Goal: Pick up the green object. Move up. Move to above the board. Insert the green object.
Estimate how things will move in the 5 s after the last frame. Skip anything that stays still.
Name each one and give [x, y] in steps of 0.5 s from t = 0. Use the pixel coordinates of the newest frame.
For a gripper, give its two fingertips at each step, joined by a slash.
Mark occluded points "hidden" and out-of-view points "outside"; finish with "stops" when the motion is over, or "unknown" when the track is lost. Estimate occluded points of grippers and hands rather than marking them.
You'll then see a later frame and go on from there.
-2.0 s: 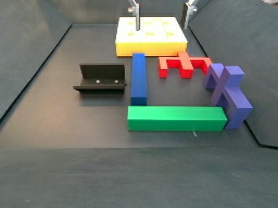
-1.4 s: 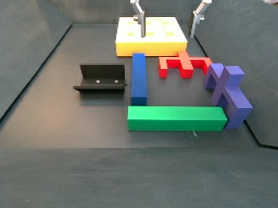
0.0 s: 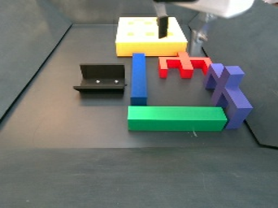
green rectangular bar: [177, 119] [177, 119] [177, 119] [177, 119] [177, 119] [177, 119] [178, 119] [181, 120] [182, 120] [183, 109] [196, 71]
gripper: [162, 36]/[191, 51] [168, 50]/[187, 69] [172, 72]/[184, 97] [171, 90]/[178, 119] [170, 98]/[178, 126] [172, 103]/[180, 130] [174, 110]/[178, 123] [178, 111]/[182, 123] [179, 111]/[183, 123] [179, 101]/[184, 114] [190, 60]/[198, 73]

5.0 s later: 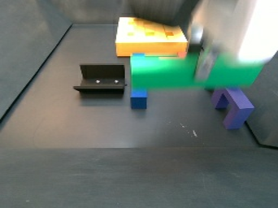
green rectangular bar: [196, 71] hidden hidden hidden hidden hidden hidden hidden [160, 3] [161, 16] [161, 23]
gripper: [190, 60]/[198, 73] outside outside outside outside outside outside outside outside [153, 13]/[163, 13] [155, 21]/[165, 21]

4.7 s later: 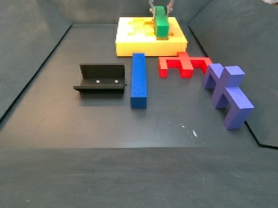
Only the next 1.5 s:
gripper: [154, 17]/[164, 17] [155, 21]/[165, 21] [155, 21]/[165, 21] [153, 24]/[163, 23]

